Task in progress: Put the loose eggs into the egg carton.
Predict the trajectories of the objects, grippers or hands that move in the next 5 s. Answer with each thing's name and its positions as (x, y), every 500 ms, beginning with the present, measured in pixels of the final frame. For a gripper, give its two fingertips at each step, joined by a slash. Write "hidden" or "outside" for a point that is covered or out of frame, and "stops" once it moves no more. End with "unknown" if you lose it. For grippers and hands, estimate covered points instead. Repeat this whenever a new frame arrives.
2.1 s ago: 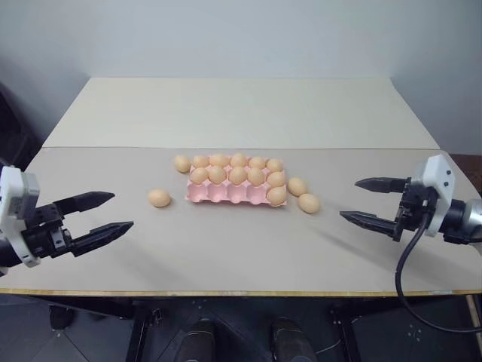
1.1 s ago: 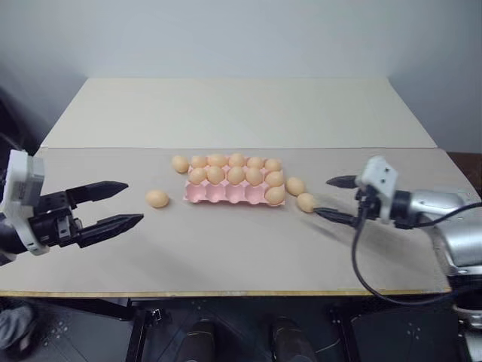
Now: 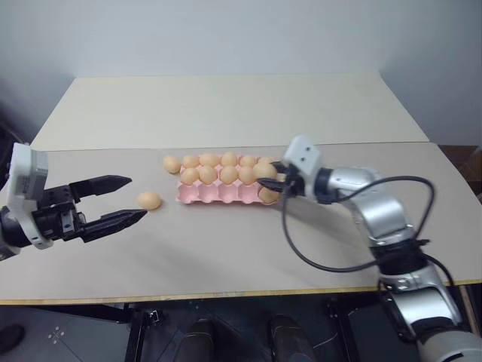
brown egg: (265, 172) (251, 188) (253, 190) (251, 190) (251, 190) (251, 190) (246, 190) hidden (246, 190) stops
brown egg: hidden hidden (294, 184) (291, 184) (293, 181) (288, 171) (243, 163) (225, 181) (225, 190) stops
left gripper: (132, 179)/(148, 211) (129, 183)/(145, 213) (118, 186)/(135, 214) (116, 185)/(132, 212) (119, 184)/(136, 213) (117, 184)/(134, 214) (120, 184)/(138, 213) (119, 188)/(138, 216) (115, 188)/(133, 216) (99, 192)/(119, 216) (92, 201)/(116, 215)
right gripper: (269, 163)/(256, 180) (275, 174)/(260, 195) (318, 166)/(298, 194) (324, 170)/(305, 196) (301, 170)/(286, 188) (293, 164)/(277, 176) (248, 157)/(232, 171) (231, 172)/(214, 187) (248, 166)/(227, 186) (319, 172)/(302, 200) (321, 173)/(304, 204)

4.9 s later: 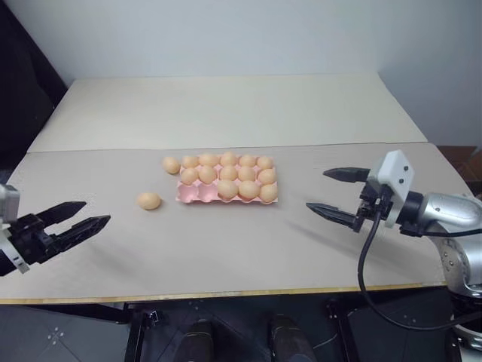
brown egg: (149, 201) (150, 200) (151, 199) (150, 196) (183, 183) (207, 186) (210, 190) (211, 190) (212, 190) stops
left gripper: (87, 202)/(111, 216) (112, 198)/(135, 211) (137, 195)/(159, 206) (145, 191)/(164, 199) (179, 176)/(196, 188) (202, 173)/(217, 192) (164, 168)/(184, 191) (122, 165)/(146, 187) (136, 143)/(163, 155) (160, 149)/(185, 156) (166, 159)/(188, 166)
right gripper: (322, 173)/(306, 204) (316, 172)/(299, 203) (309, 170)/(292, 203) (310, 169)/(293, 202) (311, 168)/(292, 202) (314, 168)/(294, 202) (318, 168)/(298, 200) (321, 167)/(302, 198) (317, 164)/(299, 195) (323, 164)/(302, 195) (326, 164)/(304, 196)

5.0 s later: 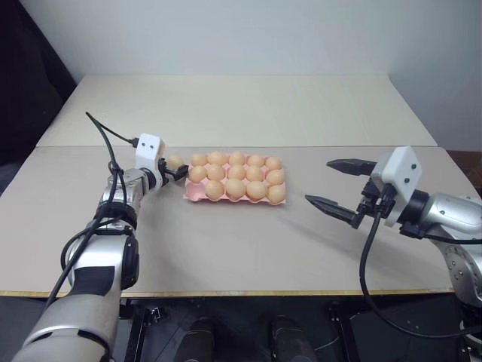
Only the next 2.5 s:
brown egg: (175, 163) (163, 164) (182, 174) (191, 182) (192, 187) (191, 190)
left gripper: (166, 159)/(188, 166) (155, 160)/(175, 165) (177, 167)/(194, 178) (168, 176)/(185, 194) (139, 181)/(156, 207) (117, 186)/(135, 218)
right gripper: (326, 164)/(304, 196) (325, 159)/(302, 191) (324, 161)/(301, 192) (326, 163)/(305, 194) (331, 167)/(310, 196) (333, 170)/(314, 198)

